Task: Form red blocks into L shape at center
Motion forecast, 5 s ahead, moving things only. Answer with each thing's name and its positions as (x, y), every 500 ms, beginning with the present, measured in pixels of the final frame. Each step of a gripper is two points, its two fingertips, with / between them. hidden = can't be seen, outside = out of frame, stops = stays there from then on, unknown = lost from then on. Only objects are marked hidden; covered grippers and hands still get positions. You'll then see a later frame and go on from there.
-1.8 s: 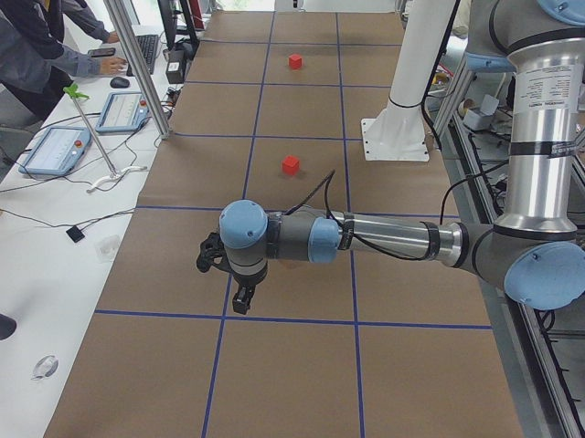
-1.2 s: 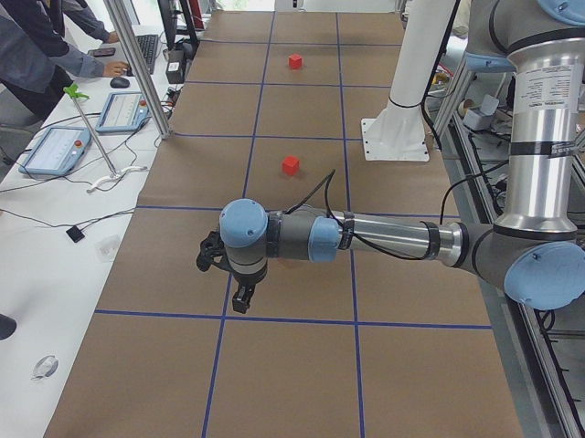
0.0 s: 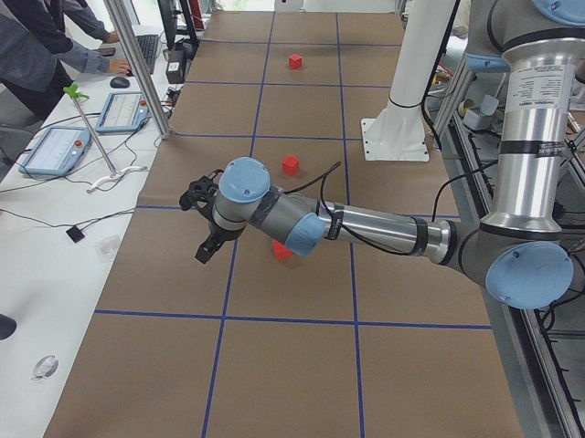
robot's left gripper: (207, 255)/(229, 231) (221, 209)/(239, 187) (237, 178)/(250, 160) (260, 166)/(271, 149) (275, 163)/(287, 148) (281, 168)/(292, 154) (288, 169)/(299, 156) (290, 169)/(301, 155) (289, 170)/(300, 157) (286, 172)/(297, 158) (285, 171)/(295, 158)

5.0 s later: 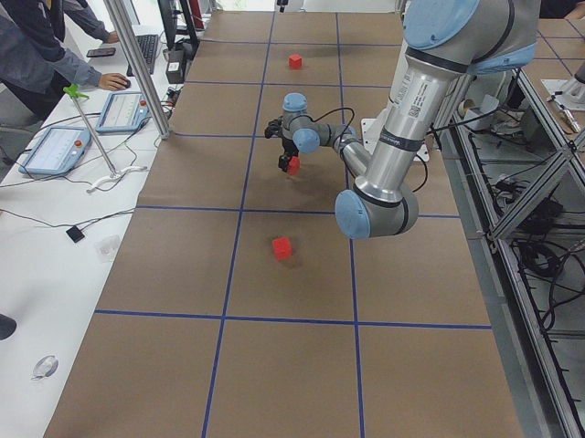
red block: (291, 165) (291, 165) (282, 152) (273, 138) (264, 123) (265, 126) (266, 130) (268, 134) (270, 135) stops
robot's left gripper: (285, 171)/(295, 158) (285, 172)/(295, 160) (286, 160)/(292, 153) (278, 140)/(282, 132) (264, 130)/(265, 122) (257, 136)/(258, 128) (263, 140)/(264, 132) (269, 140)/(270, 133) stops

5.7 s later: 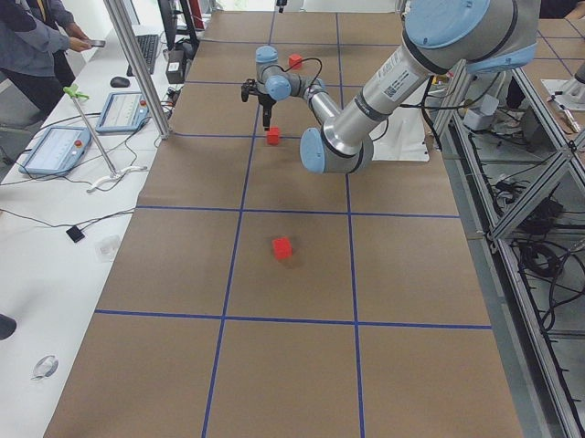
robot's left gripper: (267, 130)/(269, 116) (256, 118)/(261, 104) (263, 132)/(270, 116) (256, 147)/(266, 131) stops
robot's right gripper: (281, 13)/(278, 7) (282, 15)/(278, 9) (291, 31)/(285, 26) (298, 45)/(290, 38) (300, 55)/(292, 48) (299, 61)/(291, 53) (298, 63)/(291, 56) (299, 65)/(292, 58) (299, 65)/(294, 61) (288, 69)/(285, 65) (276, 81)/(275, 76)

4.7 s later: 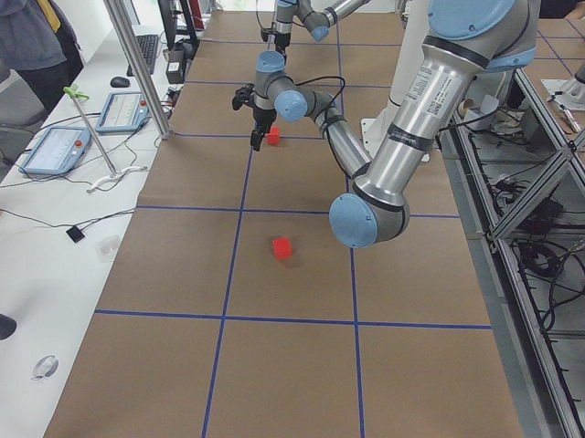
robot's right gripper: (281, 74)/(279, 69) (275, 89)/(274, 84) (280, 102)/(281, 96) (284, 121)/(286, 114) (289, 132)/(290, 124) (292, 134)/(293, 127) (292, 135)/(293, 127) (290, 137)/(290, 129) stops

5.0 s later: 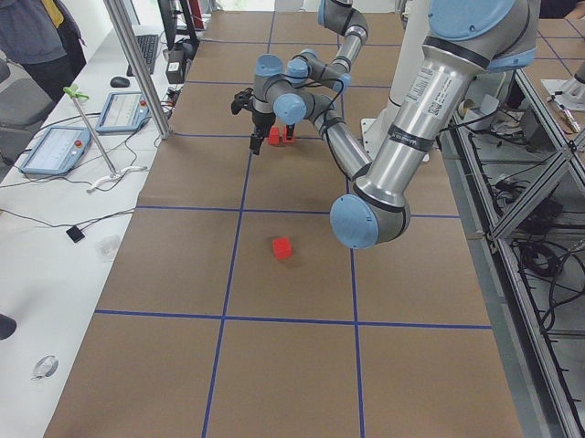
robot's right gripper: (289, 140)/(290, 132) (289, 140)/(290, 132) (289, 141)/(289, 133) (288, 141)/(289, 133) (288, 141)/(289, 133) (287, 141)/(288, 133) (287, 141)/(288, 133) (287, 141)/(288, 133) (288, 142)/(289, 129) (285, 135)/(286, 122) (264, 109)/(266, 97)

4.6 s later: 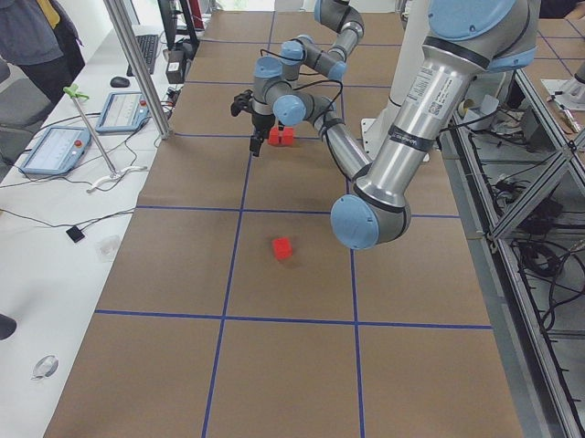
robot's left gripper: (256, 156)/(265, 140) (258, 172)/(268, 156) (263, 212)/(274, 193) (262, 238)/(280, 221) (258, 221)/(278, 205) (266, 225)/(287, 210) (271, 240)/(293, 227) (273, 244)/(297, 234) (269, 249)/(292, 239) (270, 253)/(293, 243) (274, 254)/(295, 245)
robot's right gripper: (281, 131)/(283, 118) (260, 102)/(262, 91) (256, 77)/(255, 66) (257, 70)/(255, 59) stops

